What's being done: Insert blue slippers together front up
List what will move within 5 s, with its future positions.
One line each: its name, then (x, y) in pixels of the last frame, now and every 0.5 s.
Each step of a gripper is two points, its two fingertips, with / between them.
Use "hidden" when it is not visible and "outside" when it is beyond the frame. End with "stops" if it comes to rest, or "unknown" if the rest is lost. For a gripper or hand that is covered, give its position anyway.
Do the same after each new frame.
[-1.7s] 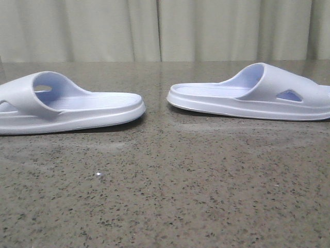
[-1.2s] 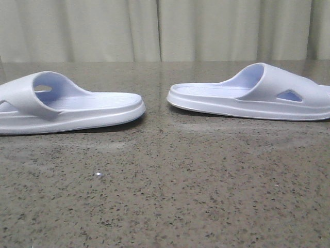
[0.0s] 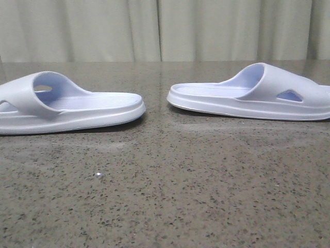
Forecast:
light blue slipper: (257, 95) (257, 95) (257, 95) (257, 95) (257, 95) (257, 95) (256, 93) (254, 90) (254, 89) (254, 89) (254, 86)
right gripper: outside outside outside outside outside (312, 83)/(325, 105) (316, 81)/(326, 99) (320, 77)/(327, 91) (320, 73)/(327, 87) (320, 73)/(327, 87) (320, 68)/(327, 82)

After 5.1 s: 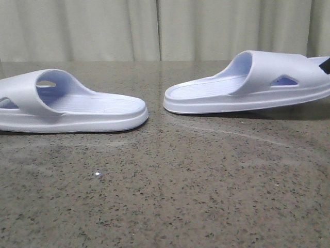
light blue slipper: (64, 104) (63, 81) (74, 73) (84, 66) (92, 74) (89, 74) (86, 70) (82, 68) (79, 80) (79, 90) (79, 92)
light blue slipper: (254, 85) (246, 20) (228, 30) (209, 40) (183, 56) (153, 57) (149, 56) (149, 59) (141, 64) (134, 66) (132, 67)
left gripper: outside outside outside (20, 49)/(16, 58) (32, 45)/(27, 59) (32, 48)/(27, 61) (27, 44)/(22, 57) (22, 41)/(17, 54) (21, 46)/(19, 56) outside outside
right gripper: (320, 67)/(327, 81) (321, 11)/(326, 24) (298, 20)/(304, 32) (276, 29)/(282, 40) (244, 50)/(250, 61) (210, 51)/(215, 62) (218, 44)/(222, 56) (243, 37)/(246, 50) (261, 24)/(265, 36) (280, 16)/(284, 27) (277, 6)/(281, 12)

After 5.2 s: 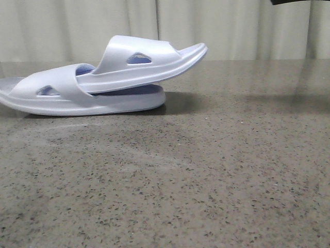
right gripper: (269, 0)/(273, 3) (303, 8)/(304, 18) outside outside outside outside outside outside outside outside outside

